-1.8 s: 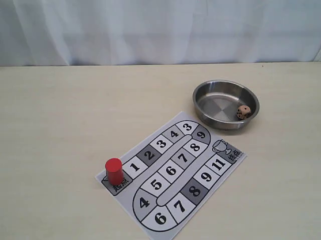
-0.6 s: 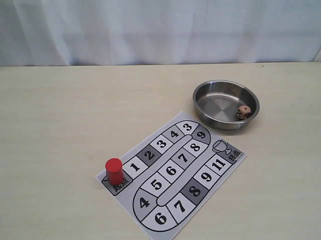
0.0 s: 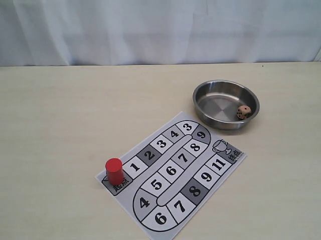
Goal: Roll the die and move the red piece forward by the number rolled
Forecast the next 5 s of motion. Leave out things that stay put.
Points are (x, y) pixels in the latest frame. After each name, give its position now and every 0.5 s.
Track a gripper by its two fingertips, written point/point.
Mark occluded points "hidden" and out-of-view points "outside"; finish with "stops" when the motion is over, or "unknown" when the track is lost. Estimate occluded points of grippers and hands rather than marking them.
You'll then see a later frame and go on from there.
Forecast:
wooden die: (244, 112) (244, 112) (244, 112) (244, 112) (244, 112) (244, 112) (244, 112) hidden hidden hidden (251, 102)
robot's right gripper: outside outside (294, 59)/(313, 54) (255, 72)/(279, 66) (235, 90)/(254, 83) (226, 107)/(245, 96) (227, 112)/(246, 98) (226, 115)/(246, 103) (227, 118)/(245, 110) (230, 115)/(241, 110) (230, 92)/(243, 89)

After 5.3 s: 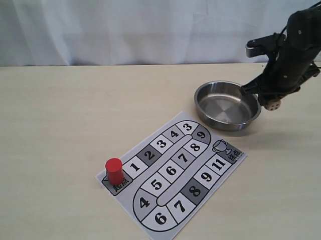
wooden die: (272, 103) (316, 131) (293, 133) (271, 135) (253, 136) stops
robot's right gripper: (259, 100)/(274, 97) (303, 125)/(320, 123) (300, 118)/(317, 115) (265, 120)/(285, 120) (256, 120)/(292, 118) (269, 124)/(305, 120) (273, 122)/(284, 122) (269, 148)/(271, 148) (259, 150)/(260, 150) (259, 150)/(260, 149) (226, 135)/(228, 134)

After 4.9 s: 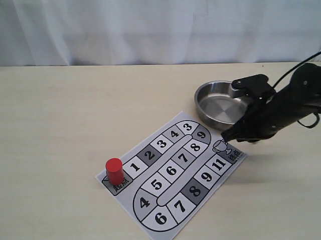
red cylindrical game piece: (114, 172) (114, 172) (114, 172) (114, 172) (116, 172) (116, 172) (127, 160) (131, 157) (130, 140) (141, 142) (146, 144)
robot's right gripper: (239, 135)/(240, 134) (174, 154)/(192, 142) (106, 159)/(132, 136) (95, 165)/(121, 146) (93, 175)/(117, 155) (100, 172)/(114, 159) (115, 156)/(128, 145) (118, 156)/(131, 145) (118, 138)/(132, 127) (129, 143)/(142, 133) (133, 141)/(146, 132)

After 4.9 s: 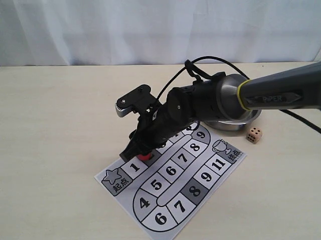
red cylindrical game piece: (143, 148) (160, 130) (160, 136) (167, 125) (170, 122) (172, 125) (173, 128) stops
robot's right gripper: (131, 146)/(144, 136) (150, 126)/(163, 119) (150, 132)/(163, 124) (161, 114)/(174, 109) (162, 124)/(176, 119) (158, 126)/(180, 118) (156, 107)/(181, 99) (219, 110)/(221, 110) (270, 119)/(272, 119) (285, 117)/(287, 117) (300, 115)/(302, 115)

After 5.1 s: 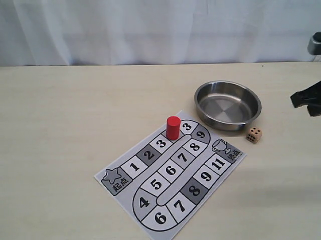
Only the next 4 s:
robot's right gripper: (309, 109)/(311, 109) outside outside outside outside outside stops

